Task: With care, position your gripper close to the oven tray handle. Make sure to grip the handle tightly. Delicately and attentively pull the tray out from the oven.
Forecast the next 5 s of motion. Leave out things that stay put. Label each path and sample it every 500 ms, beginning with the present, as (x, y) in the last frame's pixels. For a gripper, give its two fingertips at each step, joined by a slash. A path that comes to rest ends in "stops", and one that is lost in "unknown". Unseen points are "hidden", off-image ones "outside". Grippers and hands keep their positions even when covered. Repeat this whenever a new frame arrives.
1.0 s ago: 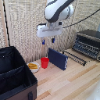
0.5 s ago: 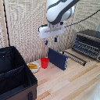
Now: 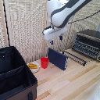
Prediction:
gripper: (61, 39)/(53, 43) (67, 37)/(59, 42) (73, 35)/(66, 41) (79, 35)/(72, 41) (81, 38)/(74, 44) (81, 39)/(76, 45) (83, 40)/(78, 46) (85, 42)/(80, 47) (86, 43)/(81, 49) (86, 44)/(81, 50) (86, 45)/(84, 47)

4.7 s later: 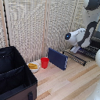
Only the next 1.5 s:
dark metal oven tray: (92, 45) (90, 46) (88, 46) (86, 47)
gripper: (85, 45)/(82, 49) (85, 46)/(85, 46) (82, 46)/(82, 46) (76, 49)/(75, 49)

